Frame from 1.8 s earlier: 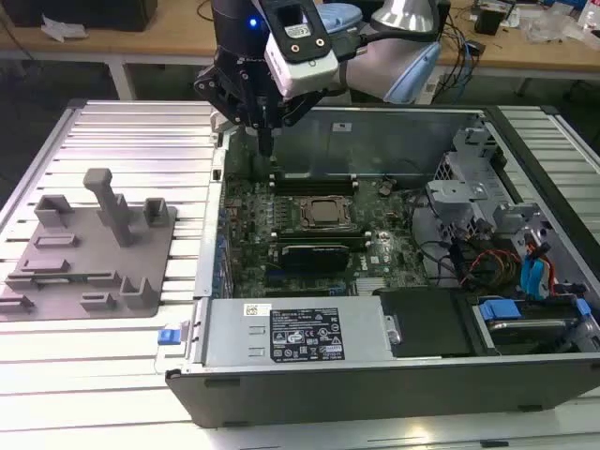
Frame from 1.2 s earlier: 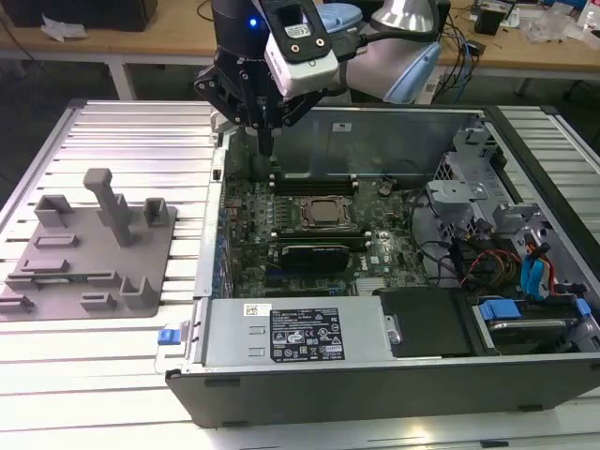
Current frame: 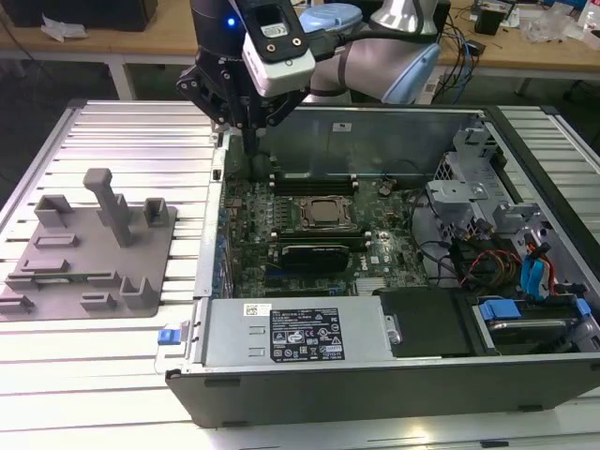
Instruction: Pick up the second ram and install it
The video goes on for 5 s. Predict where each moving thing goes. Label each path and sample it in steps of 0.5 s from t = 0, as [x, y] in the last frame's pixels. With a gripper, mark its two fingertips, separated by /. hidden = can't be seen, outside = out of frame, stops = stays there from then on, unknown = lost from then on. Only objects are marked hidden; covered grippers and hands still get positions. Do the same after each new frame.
gripper: [250, 167]/[250, 167] [243, 167]/[243, 167] [234, 167]/[234, 167] [224, 167]/[224, 167] [213, 167]/[213, 167] [198, 167]/[198, 167] [190, 167]/[190, 167] [177, 167]/[177, 167] [166, 168]/[166, 168] [156, 168]/[156, 168] [147, 168]/[147, 168]

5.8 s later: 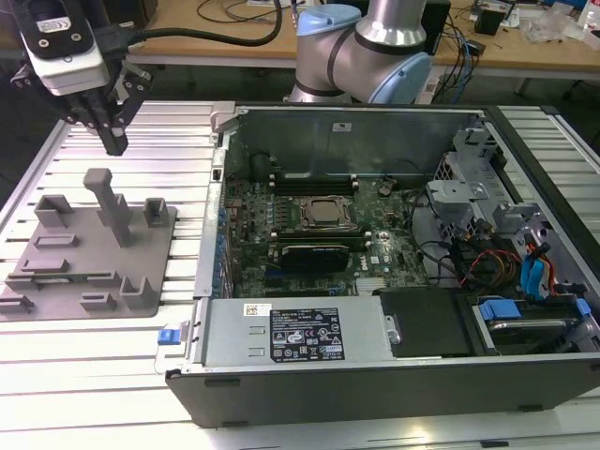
gripper: [121, 168]/[121, 168] [109, 168]/[109, 168] [96, 168]/[96, 168] [85, 169]/[85, 169] [75, 172]/[74, 172] [67, 180]/[67, 180] [59, 187]/[59, 187] [54, 193]/[54, 193] [49, 197]/[49, 197] [44, 200]/[44, 200] [36, 205]/[36, 205]

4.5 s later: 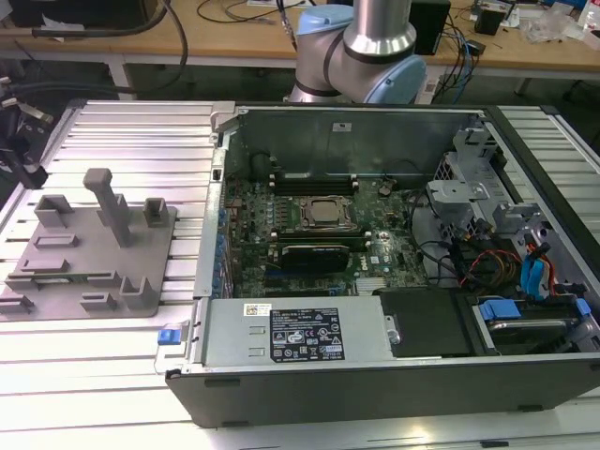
gripper: [44, 200]/[44, 200] [36, 205]/[36, 205] [29, 207]/[29, 207] [21, 210]/[21, 210] [19, 214]/[19, 214] stops

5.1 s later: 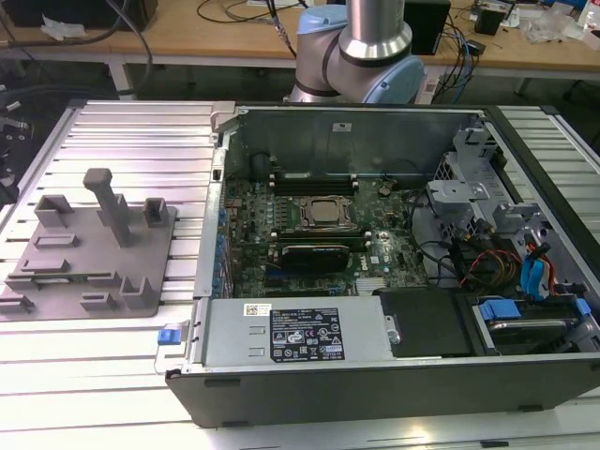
gripper: [17, 215]/[17, 215] [16, 215]/[16, 215] [15, 215]/[15, 215] [14, 216]/[14, 216] [13, 216]/[13, 216] [12, 216]/[12, 216] [12, 217]/[12, 217] [11, 219]/[11, 219] [12, 222]/[12, 222] [13, 224]/[13, 224] [16, 227]/[16, 227]

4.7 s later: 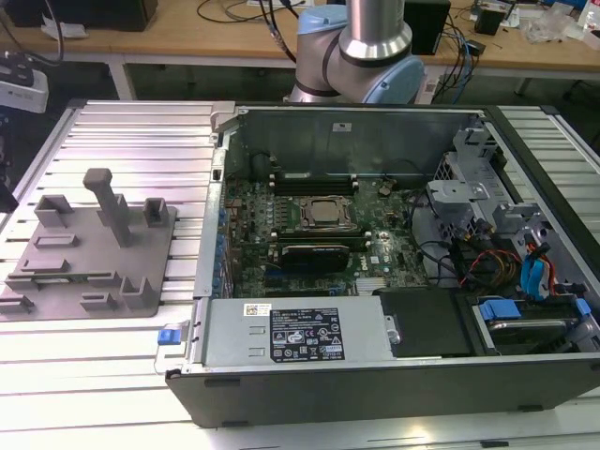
gripper: [13, 224]/[13, 224] [16, 228]/[16, 228] [19, 231]/[19, 231] [20, 234]/[20, 234] [22, 236]/[22, 236] [24, 238]/[24, 238] [26, 242]/[26, 242] [28, 244]/[28, 244] [29, 246]/[29, 246] [33, 251]/[33, 251] [35, 254]/[35, 254]

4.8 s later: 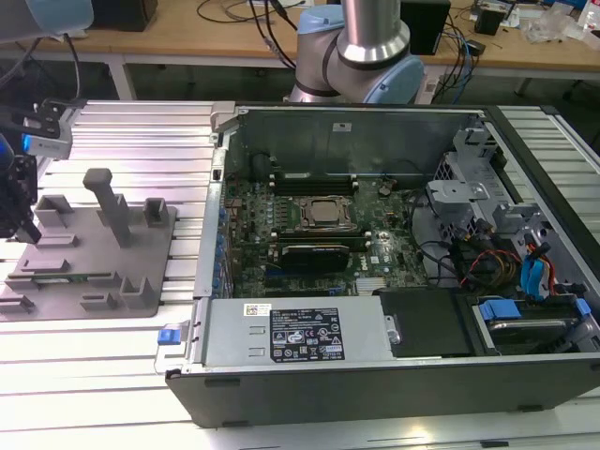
gripper: [34, 253]/[34, 253] [36, 257]/[36, 257] [37, 260]/[37, 260] [37, 268]/[37, 268] [39, 273]/[39, 273] [43, 276]/[43, 276] [46, 279]/[46, 279] [46, 280]/[46, 280] [47, 280]/[47, 280] [51, 271]/[43, 290] [53, 275]/[46, 294]

